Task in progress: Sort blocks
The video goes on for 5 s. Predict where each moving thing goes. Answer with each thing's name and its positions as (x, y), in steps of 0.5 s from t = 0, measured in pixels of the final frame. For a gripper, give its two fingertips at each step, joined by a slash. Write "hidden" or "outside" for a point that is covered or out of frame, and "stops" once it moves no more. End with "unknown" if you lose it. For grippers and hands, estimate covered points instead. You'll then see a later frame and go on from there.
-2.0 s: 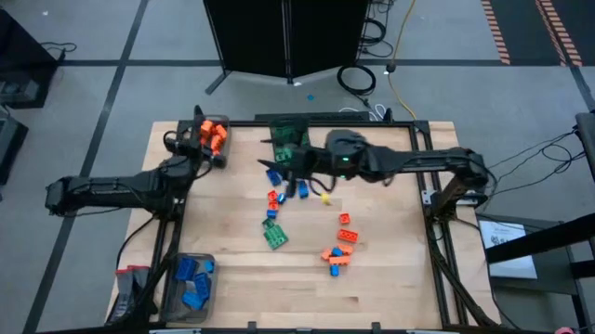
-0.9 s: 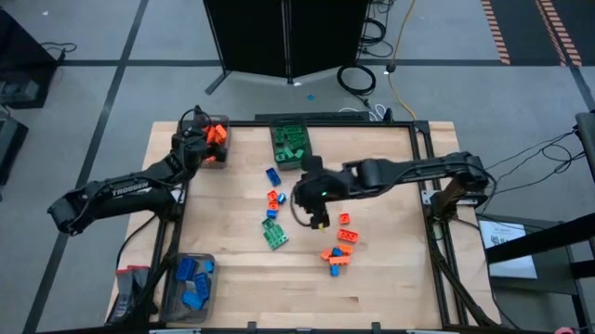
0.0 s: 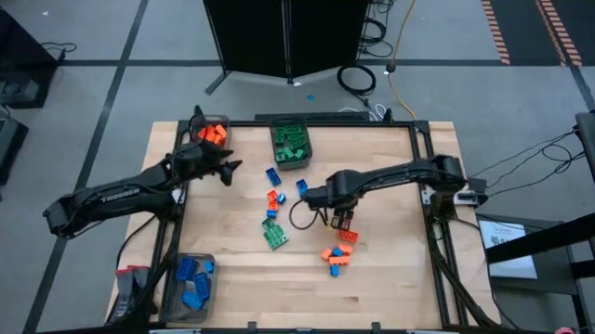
red-orange square block: (344, 219) hidden hidden hidden hidden (269, 174) (268, 175) stops
robot's left gripper: (234, 152)/(242, 161) (237, 156)/(244, 166) (237, 155)/(244, 165) (237, 155)/(244, 165) (240, 154)/(246, 165) (248, 159)/(251, 176) (239, 148)/(248, 163) (253, 180)/(258, 185) (253, 183)/(260, 186) (256, 184)/(264, 185) (259, 183)/(267, 184)
robot's right gripper: (347, 210)/(349, 200) (347, 223)/(346, 211) (342, 223)/(340, 211) (340, 223)/(340, 216) (313, 208)/(313, 201) (266, 179)/(267, 170) (261, 177)/(263, 168) (260, 175)/(261, 166) (260, 178)/(260, 170) stops

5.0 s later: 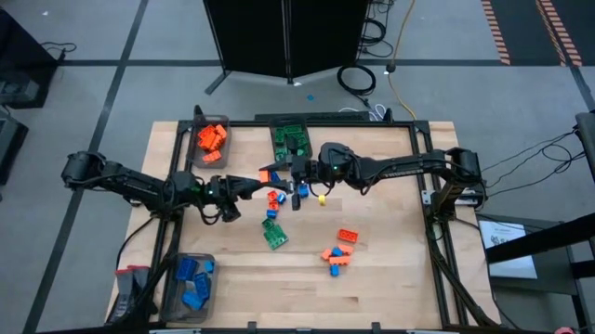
red-orange square block: (264, 176) (262, 178) (261, 179) (261, 182) (261, 180) (262, 181) (261, 176) (261, 172) (256, 163) (232, 139) (210, 127)
robot's left gripper: (259, 183)/(267, 184) (260, 183)/(268, 184) (261, 175)/(268, 178) (264, 180)/(268, 182) (266, 179)/(270, 185) (268, 184)/(271, 189) (269, 182)/(273, 189) (270, 177)/(272, 183) (266, 165)/(268, 170) (234, 127)/(241, 133) (207, 120)/(216, 123)
robot's right gripper: (260, 180)/(259, 171) (258, 182)/(257, 173) (257, 183)/(257, 174) (257, 184)/(257, 175) (257, 182)/(257, 173) (258, 182)/(257, 173) (255, 181)/(255, 172) (256, 181)/(256, 172) (263, 187)/(261, 170) (285, 191)/(283, 175) (293, 217)/(289, 201)

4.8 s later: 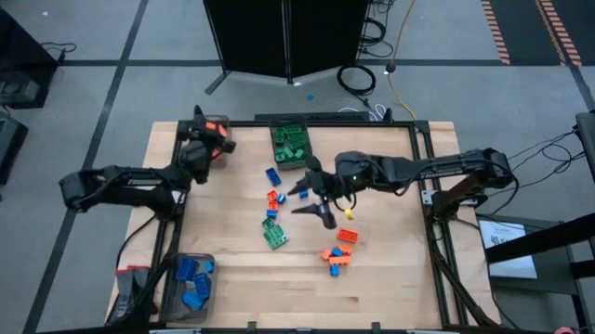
long red-orange block: (348, 236) (348, 236) (348, 236) (348, 236) (348, 236) (348, 236) (346, 232) (344, 227) (344, 228) (335, 220) (318, 205)
robot's left gripper: (208, 118)/(218, 121) (219, 127)/(228, 132) (215, 126)/(233, 136) (237, 133)/(252, 148) (242, 138)/(255, 154) (242, 139)/(255, 155) (242, 139)/(255, 154) (242, 139)/(255, 154) (242, 139)/(255, 155) (244, 141)/(256, 157) (256, 149)/(260, 169)
robot's right gripper: (290, 210)/(287, 194) (305, 214)/(304, 199) (319, 218)/(321, 205) (338, 236)/(342, 224) (342, 234)/(345, 222) (346, 237)/(350, 226) (345, 236)/(349, 225) (334, 228)/(338, 216) (341, 234)/(345, 224) (343, 230)/(346, 224) (302, 194)/(305, 187)

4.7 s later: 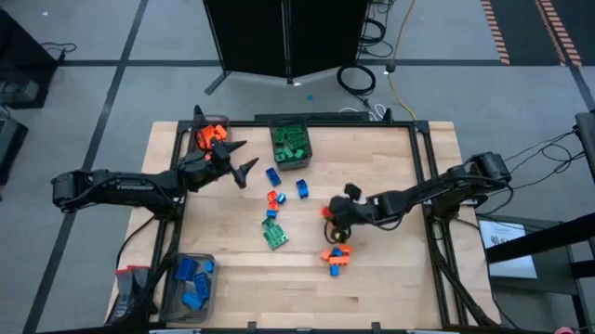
long red-orange block: (329, 213) (311, 199) (293, 186) (267, 187) (260, 188) (260, 185) (261, 178) (256, 167) (227, 140) (209, 125) (207, 133)
robot's left gripper: (247, 142)/(258, 158) (255, 155)/(253, 178) (255, 163)/(252, 187) (262, 169)/(258, 193) (263, 171)/(259, 196) (262, 172)/(259, 193) (261, 178)/(260, 188) (262, 154)/(265, 161) (212, 121)/(220, 123) (204, 122)/(219, 126) (224, 128)/(242, 139)
robot's right gripper: (327, 218)/(329, 211) (297, 188)/(299, 180) (291, 184)/(293, 175) (259, 192)/(259, 183) (255, 191)/(256, 182) (256, 190)/(256, 181) (256, 190)/(256, 181) (268, 189)/(272, 169) (275, 200)/(278, 182) (283, 211)/(284, 193) (318, 248)/(319, 231)

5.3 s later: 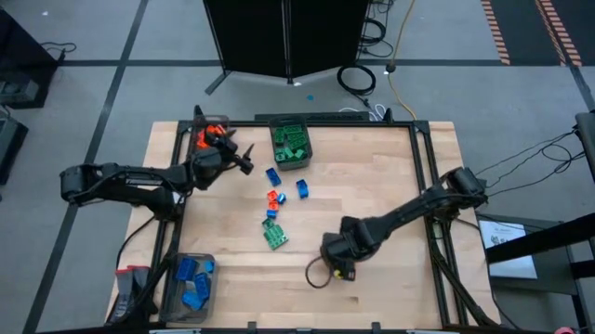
rounded orange block: hidden hidden hidden hidden hidden (285, 178) (279, 179) (273, 181) (266, 183) stops
small orange block: hidden (326, 252) (317, 245) stops
long orange block: hidden hidden (330, 262) (334, 257) (339, 252) stops
small blue block: hidden (335, 270) (334, 285) stops
robot's left gripper: (237, 131)/(254, 144) (248, 140)/(263, 156) (249, 141)/(263, 157) (249, 141)/(263, 158) (262, 150)/(272, 170) (270, 160)/(272, 185) (268, 164)/(268, 191) (267, 166)/(267, 188) (267, 169)/(266, 191) (267, 169)/(266, 191) (267, 176)/(266, 186)
robot's right gripper: (339, 262)/(342, 245) (349, 254)/(352, 237) (340, 244)/(343, 228) (338, 228)/(339, 224) (308, 199)/(309, 195) (278, 183)/(279, 179) (272, 181)/(273, 176) (269, 183)/(269, 178) (263, 186)/(264, 181) stops

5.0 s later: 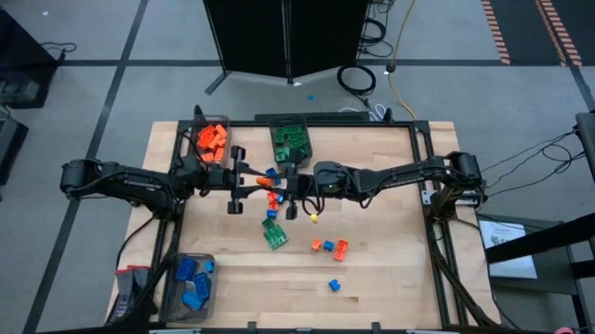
rounded orange block: (265, 182) (264, 167) (237, 138) (219, 127) stops
small orange block: (316, 245) (316, 245) (316, 245) (316, 245) hidden hidden hidden (310, 195) (315, 186) hidden hidden
oblong blue block: hidden (302, 188) hidden hidden hidden (302, 188) (302, 188) (301, 186) (297, 177) (297, 177) hidden
robot's left gripper: (267, 176)/(266, 186) (267, 177)/(267, 181) (233, 124)/(236, 125) (213, 120)/(218, 121) (207, 124)/(225, 128) (235, 135)/(250, 145) (236, 136)/(250, 146) (241, 138)/(255, 149) (244, 142)/(257, 154) stops
robot's right gripper: (262, 185)/(263, 180) (263, 186)/(264, 177) (277, 181)/(280, 167) (279, 192)/(282, 179) (298, 225)/(298, 213) (311, 255)/(307, 243) (318, 249)/(315, 240) (311, 238)/(311, 237) (329, 205)/(329, 202) (318, 196)/(319, 181) (313, 195)/(314, 179)

